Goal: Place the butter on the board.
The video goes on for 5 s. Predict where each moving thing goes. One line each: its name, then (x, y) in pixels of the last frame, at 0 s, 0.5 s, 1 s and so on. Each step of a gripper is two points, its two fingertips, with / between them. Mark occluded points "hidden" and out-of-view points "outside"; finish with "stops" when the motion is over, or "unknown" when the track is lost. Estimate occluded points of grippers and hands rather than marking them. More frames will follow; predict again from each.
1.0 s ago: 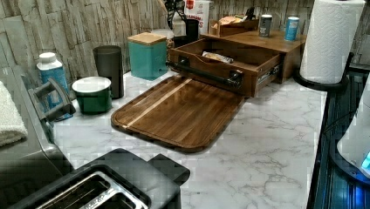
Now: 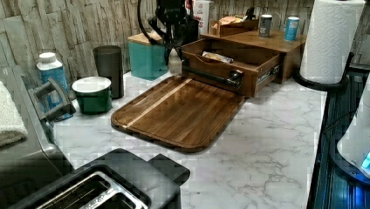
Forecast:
stick of butter: (175, 62) (181, 97) (191, 123) (187, 122) stops
black two-finger gripper: (167, 65)/(182, 61) (173, 98)/(188, 94) (183, 126)/(198, 120) (174, 121)/(195, 118) (160, 114)/(194, 111) stops

